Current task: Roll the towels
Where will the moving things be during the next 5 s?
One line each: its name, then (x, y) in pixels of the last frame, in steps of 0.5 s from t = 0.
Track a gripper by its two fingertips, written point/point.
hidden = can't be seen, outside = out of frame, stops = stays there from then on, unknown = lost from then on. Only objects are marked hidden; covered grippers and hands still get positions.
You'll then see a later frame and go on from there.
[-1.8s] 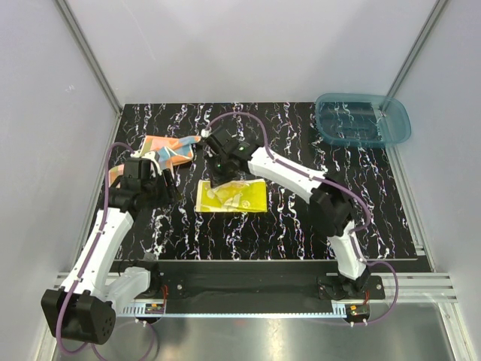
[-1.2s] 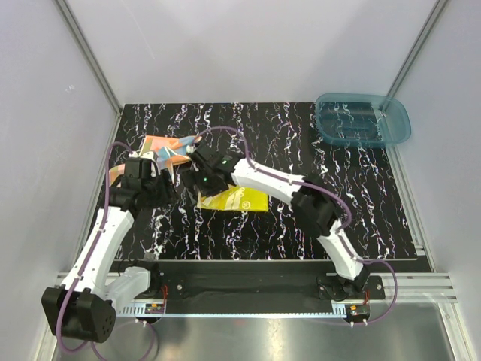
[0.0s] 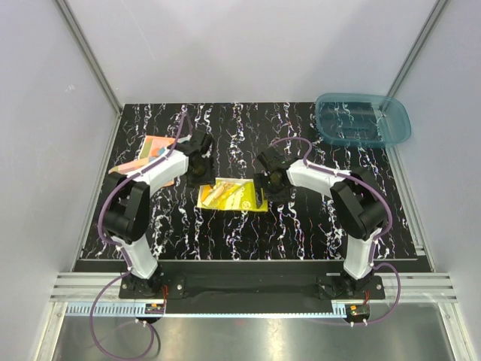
robot's left gripper: (200, 187)/(212, 186) (212, 190)/(224, 190) (209, 180)/(222, 181) (220, 189)/(230, 190) (226, 190)/(226, 190) (215, 183)/(216, 183) (189, 179)/(204, 178) (209, 188)/(221, 187) (203, 197)/(213, 195) (200, 184)/(212, 183) (206, 177)/(218, 177)
robot's right gripper: (259, 206)/(277, 205) (260, 207)/(277, 206) (260, 207)/(277, 206) (260, 207)/(277, 206) (260, 207)/(277, 206) (260, 207)/(277, 206) (262, 208)/(283, 206) (255, 181)/(255, 181) (259, 209)/(259, 209) (255, 210)/(255, 210) (260, 185)/(260, 185)

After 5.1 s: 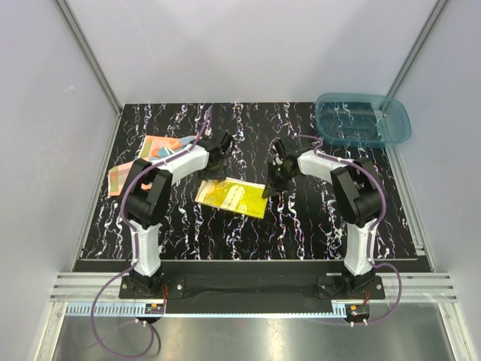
robot's left gripper: (207, 179)/(218, 180) (213, 174)/(224, 176) (207, 149)/(228, 152) (224, 182)/(247, 187) (257, 213)/(272, 220) (255, 218)/(269, 226) (252, 214)/(265, 222) (254, 215)/(256, 216) (251, 213)/(251, 213) (250, 215)/(250, 215) (246, 217)/(246, 217)
robot's right gripper: (264, 196)/(264, 196) (268, 206)/(268, 206) (265, 163)/(285, 167) (291, 170)/(314, 175) (302, 178)/(327, 184) (306, 174)/(333, 182) (303, 164)/(329, 171) (301, 166)/(326, 175) (272, 190)/(289, 201) (255, 193)/(269, 204) (259, 200)/(259, 200)

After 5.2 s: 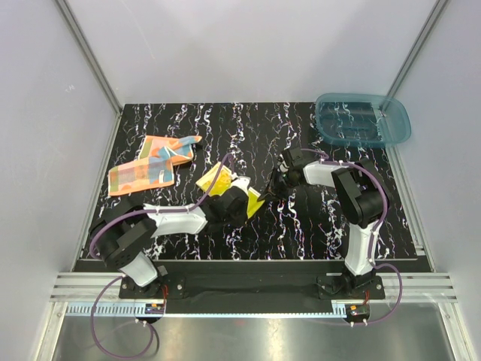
yellow patterned towel: (229, 191) (237, 203) (246, 210) (243, 206) (239, 206) (237, 205) (237, 204) (237, 203) stops
robot's left gripper: (246, 218)/(247, 218) (249, 229)/(249, 229) (259, 233)/(260, 233) (252, 224)/(252, 224) (244, 225)/(244, 225) (243, 223)/(243, 223) (242, 223)/(242, 223) (225, 213)/(234, 211) (247, 220)/(256, 224) (242, 217)/(252, 223) (242, 220)/(252, 227)
robot's right gripper: (260, 201)/(260, 201) (268, 198)/(280, 203) (279, 188)/(293, 193) (280, 191)/(293, 194) (265, 197)/(274, 198) (253, 212)/(253, 212) stops

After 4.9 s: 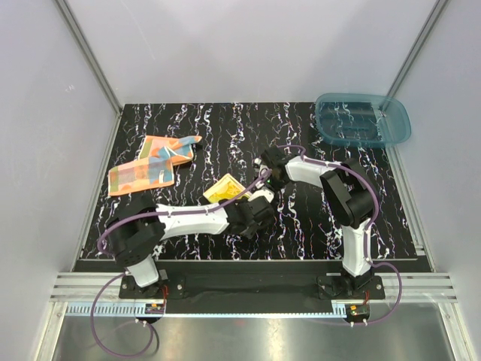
yellow patterned towel: (234, 200) (234, 200) (235, 199) (237, 196) (237, 196) (239, 194) (240, 195) (241, 207) (244, 217) (240, 217) (235, 217)
robot's left gripper: (240, 221)/(249, 227) (248, 217)/(258, 224) (243, 220)/(253, 226) (240, 217)/(250, 223) (238, 217)/(247, 224) (246, 217)/(248, 218) (245, 218)/(247, 219) (250, 228)/(252, 229) (252, 236)/(254, 236) (249, 238)/(250, 238) (242, 232)/(243, 231)
robot's right gripper: (254, 214)/(254, 214) (254, 213)/(254, 213) (255, 213)/(255, 213) (255, 212)/(255, 212) (255, 211)/(255, 211) (259, 207)/(259, 207) (264, 203)/(264, 203) (268, 204)/(268, 204) (276, 198)/(277, 198) (275, 195)/(279, 196) (264, 214)/(275, 218)

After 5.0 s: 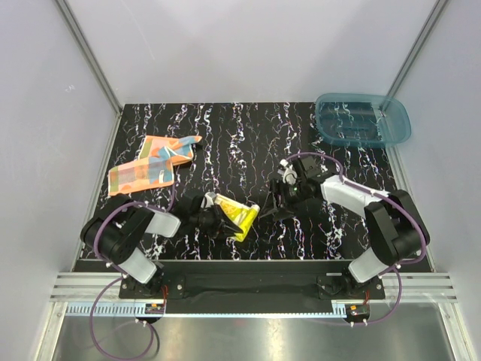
yellow patterned towel: (234, 217) (229, 215) (226, 214) (223, 214) (228, 214) (231, 216) (232, 215) (230, 212) stops
robot's left gripper: (241, 232)/(242, 231) (238, 231)/(238, 230) (235, 230)/(236, 228) (232, 231)/(237, 224) (224, 214)/(236, 212) (239, 224)/(250, 227) (246, 228)/(256, 232) (238, 226)/(250, 229) (233, 225)/(245, 229) (236, 226)/(247, 231) (242, 227)/(246, 229)
robot's right gripper: (261, 215)/(273, 219) (248, 221)/(258, 224) (237, 215)/(245, 217) (236, 216)/(238, 216) (245, 215)/(247, 215) (249, 218)/(251, 218) (249, 218)/(251, 218) (248, 218)/(250, 218) (247, 218)/(249, 218) (248, 217)/(251, 217) (251, 214)/(259, 214)

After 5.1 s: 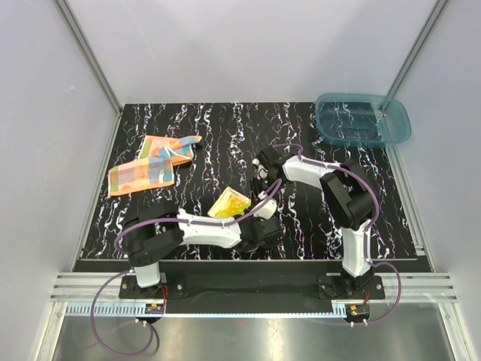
yellow patterned towel: (232, 209) (235, 206) (237, 205) (236, 209) (237, 218) (233, 221) (231, 222) (229, 222) stops
robot's left gripper: (242, 226)/(245, 228) (240, 222)/(244, 224) (240, 222)/(243, 223) (239, 227)/(241, 228) (240, 234)/(242, 234) (233, 235)/(235, 234) (232, 236)/(233, 234) (232, 237)/(233, 235) (232, 237)/(233, 235) (222, 233)/(230, 226) (213, 220)/(225, 219)
robot's right gripper: (252, 214)/(259, 214) (253, 210)/(262, 212) (256, 204)/(268, 206) (261, 199)/(274, 199) (267, 196)/(281, 197) (263, 203)/(275, 207) (247, 216)/(255, 218) (238, 216)/(245, 217) stops

